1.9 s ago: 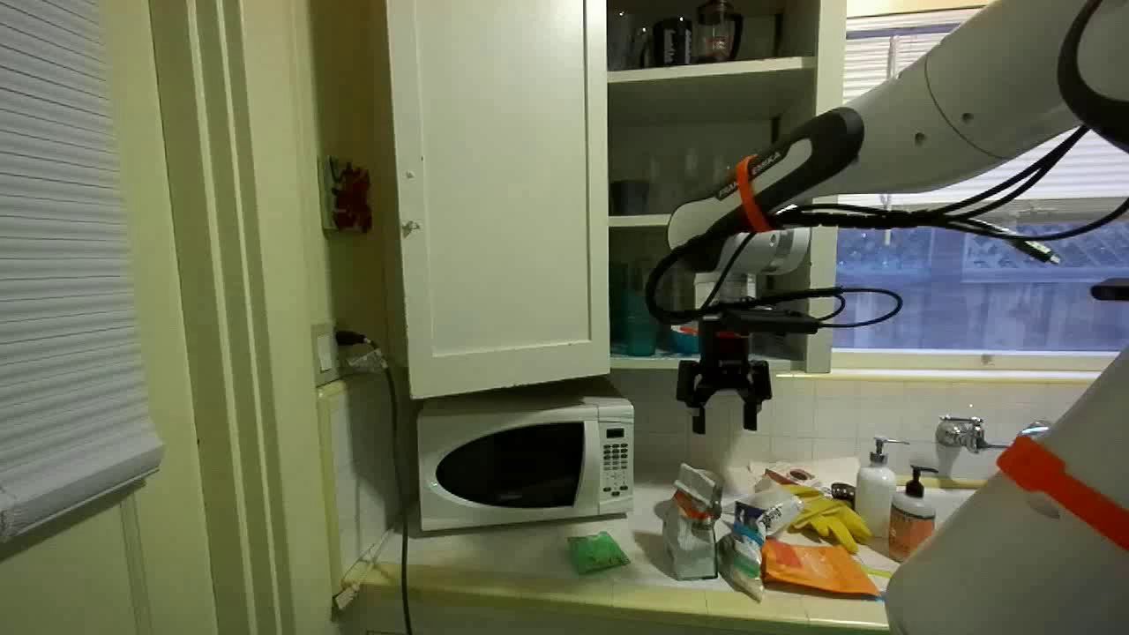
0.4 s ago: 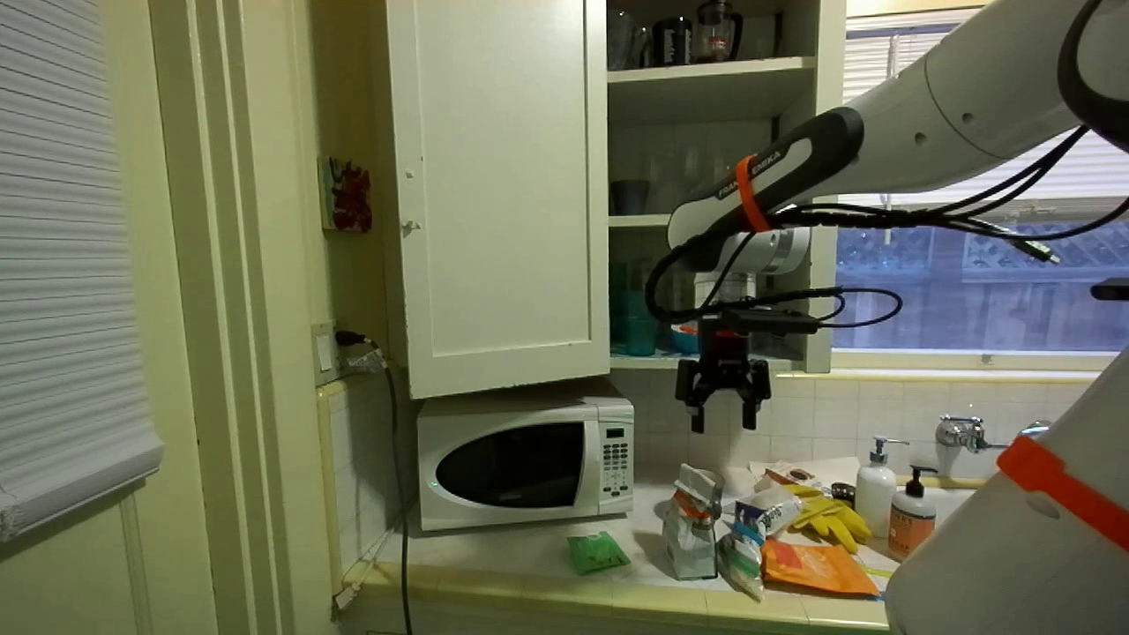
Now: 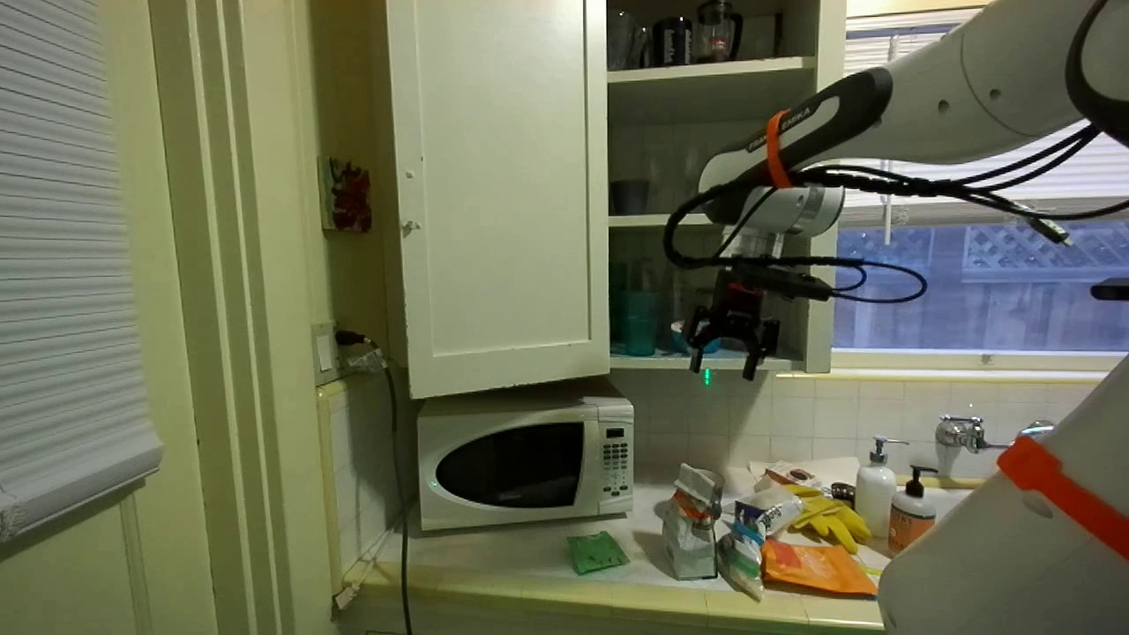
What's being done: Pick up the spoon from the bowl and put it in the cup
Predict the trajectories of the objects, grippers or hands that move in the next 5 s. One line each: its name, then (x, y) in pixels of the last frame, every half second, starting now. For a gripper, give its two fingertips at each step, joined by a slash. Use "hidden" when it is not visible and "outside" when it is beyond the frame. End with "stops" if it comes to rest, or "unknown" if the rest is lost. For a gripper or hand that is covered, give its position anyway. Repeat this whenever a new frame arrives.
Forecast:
orange plastic spoon: (693, 330) (693, 330) (693, 330) (693, 330) (692, 329) (690, 328) (687, 327) (683, 325) (679, 323) (671, 334) (651, 424)
gripper: (747, 381)/(698, 375) (753, 338)/(704, 327) (741, 329)/(698, 309) (735, 316)/(697, 293) (715, 325)/(688, 293) (712, 336)/(689, 303) (701, 340)/(685, 316) (687, 329)/(684, 323) (687, 328)/(684, 324) (686, 325)/(684, 321) (682, 313)/(680, 309)

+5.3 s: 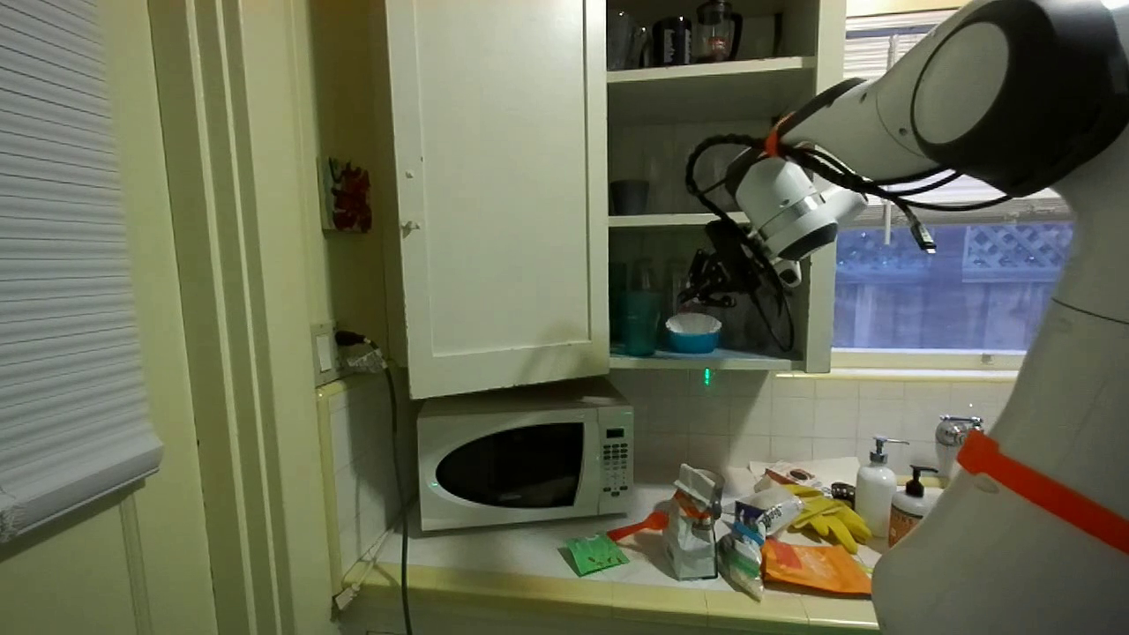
orange plastic spoon: (639, 526) (633, 554) stops
pink plastic spoon: (690, 302) (697, 291) (722, 337) (729, 404) (734, 409) (734, 429) (733, 445) (724, 442) (716, 458) (713, 467) (713, 473)
gripper: (684, 305)/(682, 301) (683, 298)/(681, 293) (720, 334)/(717, 329) (729, 393)/(725, 389) (734, 398)/(730, 394) (742, 430)/(739, 425) (730, 444)/(727, 439) (720, 435)/(717, 430) (712, 453)/(709, 450) (710, 465)/(700, 453) (718, 465)/(694, 434)

